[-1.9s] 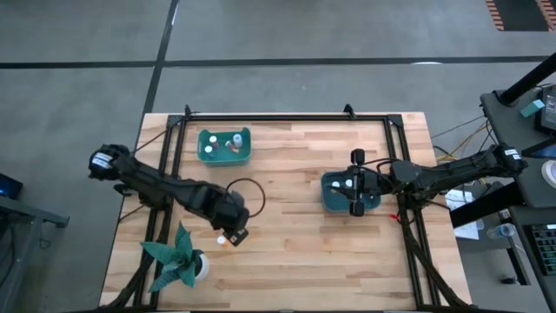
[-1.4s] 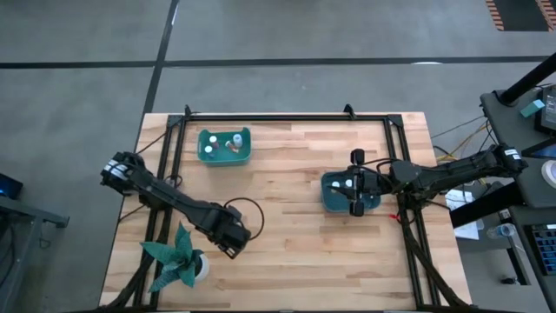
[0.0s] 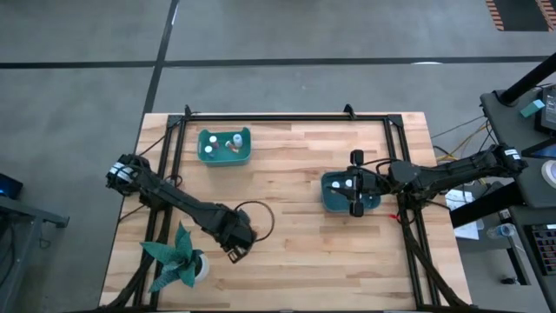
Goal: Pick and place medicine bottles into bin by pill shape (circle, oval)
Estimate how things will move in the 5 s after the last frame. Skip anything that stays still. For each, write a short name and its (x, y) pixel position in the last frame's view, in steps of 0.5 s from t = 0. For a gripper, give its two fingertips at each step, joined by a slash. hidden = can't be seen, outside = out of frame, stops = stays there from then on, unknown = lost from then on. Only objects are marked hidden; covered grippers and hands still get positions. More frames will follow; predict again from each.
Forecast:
orange pill bottle with white cap: hidden hidden hidden (296, 212) (300, 212) (303, 212) (304, 211) (307, 210) (312, 207) (314, 204) (314, 201)
robot's left gripper: (226, 238)/(229, 243) (257, 214)/(259, 220) (287, 206)/(286, 213) (294, 207)/(292, 214) (296, 208)/(295, 214) (299, 207)/(298, 214) (300, 206)/(299, 215) (297, 201)/(294, 214) (300, 197)/(299, 211) (303, 192)/(303, 206) (309, 193)/(309, 207)
robot's right gripper: (328, 185)/(328, 176) (327, 187)/(327, 178) (324, 210)/(323, 202) (312, 222)/(311, 211) (303, 221)/(303, 207) (303, 219)/(303, 207) (303, 217)/(303, 211) (309, 217)/(309, 211) (311, 213)/(311, 206) (311, 208)/(311, 201) (312, 206)/(312, 199)

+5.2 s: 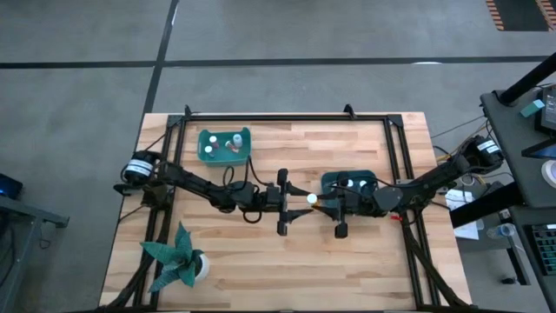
orange pill bottle with white cap: (314, 201) (314, 201) (312, 200) (311, 198) (308, 196) (308, 195) (308, 195) (309, 195) (316, 194) (332, 194) (342, 195)
robot's left gripper: (313, 195)/(313, 209) (315, 197)/(315, 206) (315, 198)/(315, 203) (310, 194)/(311, 199) (308, 193)/(309, 197) (308, 192)/(309, 197) (309, 192)/(310, 197) (309, 191)/(310, 197) (306, 188)/(308, 201) (297, 184)/(299, 196) (296, 181)/(298, 194)
robot's right gripper: (312, 205)/(312, 198) (312, 205)/(312, 198) (312, 207)/(312, 196) (317, 208)/(317, 192) (311, 202)/(313, 187) (305, 202)/(308, 186) (306, 200)/(308, 188) (306, 197)/(307, 190) (311, 197)/(312, 189) (327, 198)/(329, 191) (342, 197)/(344, 191)

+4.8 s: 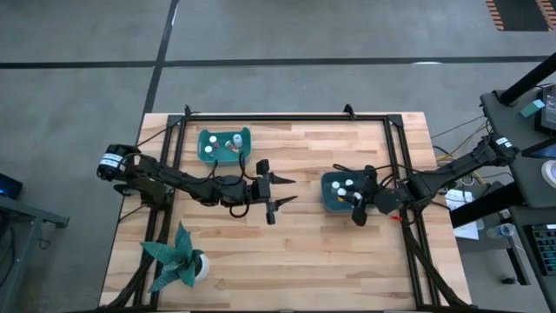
robot's left gripper: (296, 182)/(298, 195) (296, 179)/(298, 192) (296, 177)/(298, 190) (296, 177)/(298, 190) (296, 177)/(298, 190) (292, 182)/(294, 195) (272, 180)/(273, 193) (248, 164)/(250, 178) (232, 153)/(236, 166) (226, 153)/(229, 165) (220, 156)/(223, 167)
robot's right gripper: (337, 197)/(339, 190) (342, 198)/(344, 192) (340, 197)/(342, 191) (340, 197)/(342, 191) (338, 197)/(342, 188) (330, 194)/(332, 184) (319, 188)/(319, 180) (323, 168)/(323, 162) (333, 162)/(334, 156) (344, 161)/(345, 155) (352, 162)/(353, 156)

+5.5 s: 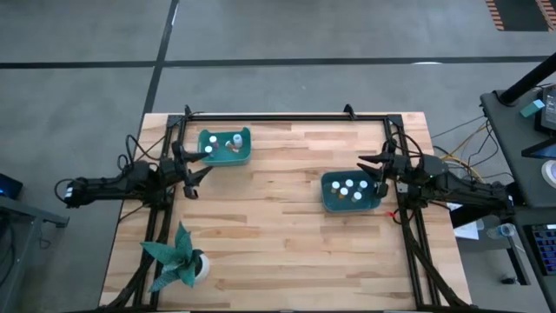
robot's left gripper: (212, 156)/(215, 167) (210, 154)/(214, 164) (217, 165)/(217, 167) stops

